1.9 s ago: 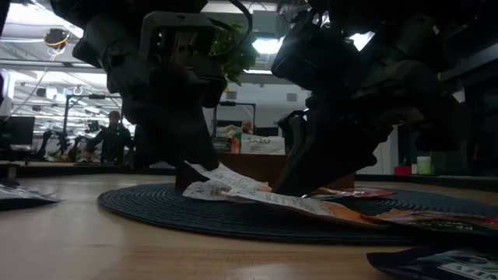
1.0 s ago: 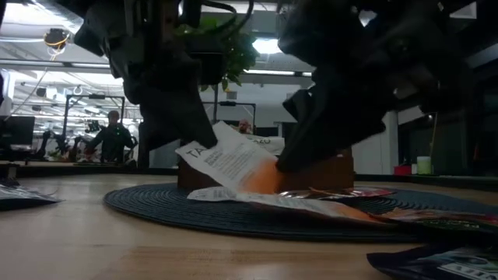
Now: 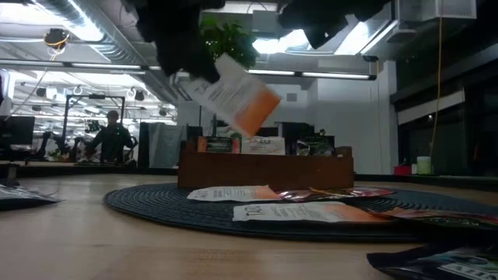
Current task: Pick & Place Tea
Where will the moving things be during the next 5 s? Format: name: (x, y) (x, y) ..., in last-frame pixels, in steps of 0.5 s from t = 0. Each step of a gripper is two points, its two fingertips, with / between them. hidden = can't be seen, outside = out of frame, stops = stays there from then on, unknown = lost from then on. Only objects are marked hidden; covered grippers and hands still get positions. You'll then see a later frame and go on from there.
white and orange Tazo tea packet: (233, 96) (238, 86) (244, 84) (250, 82) (258, 96) (265, 92) (266, 91) (267, 90) (266, 85) (264, 78) (263, 71)
robot's left gripper: (216, 81)/(216, 81) (221, 73)/(221, 73) (232, 72)/(232, 72) (233, 71)/(233, 71) (241, 85)/(241, 85) (247, 79)/(247, 79) (248, 78)/(248, 78) (248, 78)/(248, 78) (232, 39)/(228, 32) (190, 20)/(190, 19) (185, 32)/(185, 32)
robot's right gripper: (284, 17)/(280, 23) (266, 20)/(263, 32) (256, 30)/(257, 44) (251, 42)/(252, 55) (250, 54)/(251, 63) (250, 56)/(251, 63) (252, 61)/(252, 62) (255, 62)/(255, 62) (255, 63)/(255, 63) (261, 37)/(261, 37) (257, 44)/(257, 44)

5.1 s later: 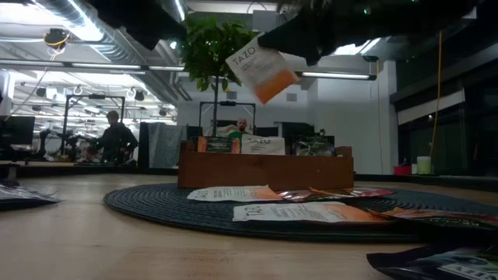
white and orange Tazo tea packet: (262, 69) (259, 87) (257, 105) (257, 123) (256, 133) (257, 138) (261, 142) (263, 144) (264, 142) (264, 143) (267, 145)
robot's right gripper: (259, 41)/(259, 41) (273, 41)/(273, 41) (262, 76)/(262, 76) (260, 100)/(260, 100) (259, 108)/(259, 109) (252, 118)/(252, 119) (252, 118)/(252, 119) (252, 118)/(252, 119) (252, 117)/(252, 118) (251, 119)/(253, 121) (259, 120)/(262, 126)

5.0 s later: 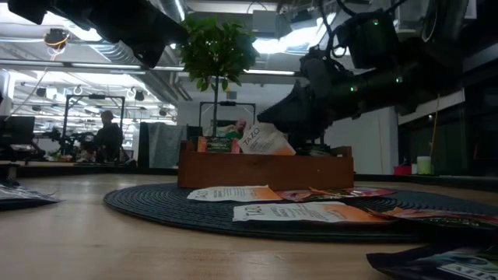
white and orange Tazo tea packet: (267, 145) (267, 146) (267, 146) (266, 146) (264, 145) (262, 138) (259, 125) (261, 125) (261, 130) (260, 137) (259, 144)
robot's right gripper: (259, 120)/(262, 126) (254, 132)/(259, 137) (246, 129)/(252, 132) (249, 131)/(251, 133) (249, 130)/(250, 130) (248, 119)/(248, 119) (250, 98)/(250, 98) (261, 96)/(261, 96) (254, 107)/(254, 107) (252, 118)/(252, 118) (252, 122)/(253, 122)

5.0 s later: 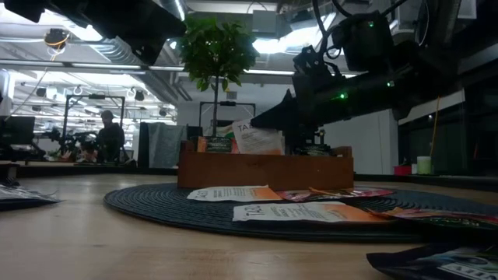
white and orange Tazo tea packet: (259, 144) (264, 156) stops
robot's left gripper: (184, 30)/(184, 30) (184, 31)/(184, 30) (184, 30)/(183, 29) (184, 31)/(184, 30) (185, 30)/(185, 30) (225, 38)/(225, 37) (260, 56)/(260, 56) (258, 49)/(258, 48) (259, 66)/(259, 65) (261, 92)/(261, 92) (262, 95)/(262, 94)
robot's right gripper: (252, 122)/(253, 122) (251, 122)/(255, 123) (256, 84)/(260, 86) (287, 43)/(287, 43) (322, 53)/(322, 54) (386, 48)/(386, 48) (451, 40)/(450, 41) (489, 136)/(488, 136) (388, 130)/(388, 130) (384, 130)/(380, 130) (375, 144)/(363, 140)

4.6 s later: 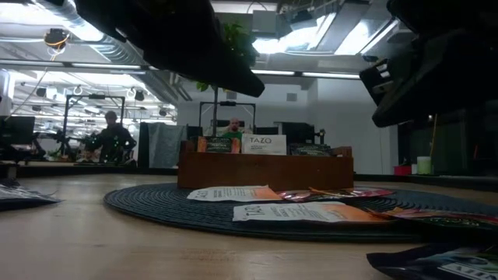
shiny orange foil tea packet: (313, 195) (313, 195) (313, 195) (311, 195) (303, 194) (303, 194) (302, 194) (299, 192) stops
white and orange Tazo tea packet: (233, 194) (233, 194) (233, 194) (232, 194) (225, 193) (225, 193) (224, 193) stops
white and orange Tazo tea packet: (310, 212) (310, 212) (310, 212) (304, 212) (282, 210) (282, 210) (282, 210) (282, 210) (282, 210) stops
red foil tea packet: (354, 192) (354, 192) (354, 192) (352, 192) (346, 191) (346, 191) (346, 191) (346, 191) (346, 191) (344, 191) (342, 191)
orange and green tea packet: (442, 219) (442, 219) (442, 219) (439, 219) (430, 218) (430, 218) (430, 218) (430, 218) (427, 217) (422, 216) (416, 215)
round dark blue placemat: (306, 210) (306, 210) (306, 210) (305, 210) (300, 208) (300, 208) (300, 208) (300, 208) (299, 208) (297, 207) (294, 206)
robot's left gripper: (262, 94)/(262, 93) (262, 94)/(262, 94) (267, 100)/(267, 99) (267, 100)/(267, 100) (265, 103)/(265, 103) (264, 104)/(264, 104) (264, 104)/(264, 104) (264, 104)/(264, 104) (264, 104)/(264, 103) (264, 104)/(264, 103) (272, 124)/(273, 124)
robot's right gripper: (380, 123)/(376, 124) (374, 144)/(356, 137) (394, 160)/(354, 142) (374, 197)/(340, 167) (353, 200)/(323, 168) (352, 200)/(322, 167) (347, 197)/(320, 168) (339, 192)/(314, 163) (342, 199)/(315, 170) (333, 196)/(310, 168) (335, 194)/(312, 165)

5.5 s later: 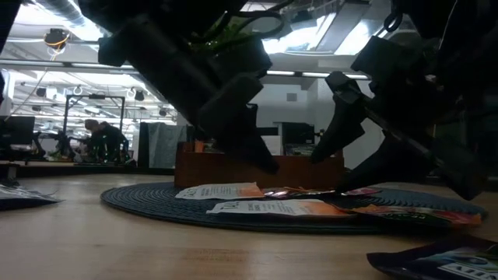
shiny orange foil tea packet: (297, 192) (297, 192) (298, 190) (302, 187) (301, 187) (299, 178) (296, 175) (289, 174) hidden hidden hidden
white and orange Tazo tea packet: (220, 191) (219, 191) (216, 188) (220, 181) (220, 182) (223, 183) (225, 186) (217, 191) (209, 193) (206, 193) (203, 193)
white and orange Tazo tea packet: (279, 208) (279, 208) (283, 207) (296, 206) (298, 206) (303, 207) stops
orange and green tea packet: (416, 215) (416, 215) (418, 214) (422, 212) (423, 212) (428, 213) stops
round dark blue placemat: (294, 206) (294, 206) (295, 206) (298, 205) (299, 205) (303, 205) stops
robot's left gripper: (276, 170)/(276, 170) (267, 177)/(267, 177) (260, 190)/(260, 190) (260, 201)/(260, 201) (262, 201)/(262, 201) (264, 202)/(264, 202) (276, 197)/(276, 197) (278, 142)/(280, 143) (269, 63)/(273, 53) (264, 44)/(261, 27) (257, 14)/outside
robot's right gripper: (334, 190)/(312, 161) (334, 189)/(312, 161) (333, 189)/(312, 160) (328, 182)/(310, 153) (327, 181)/(308, 152) (316, 167)/(306, 153) (311, 161)/(311, 160) (311, 161)/(311, 161) (306, 127)/(306, 127) (307, 54)/(307, 54) outside

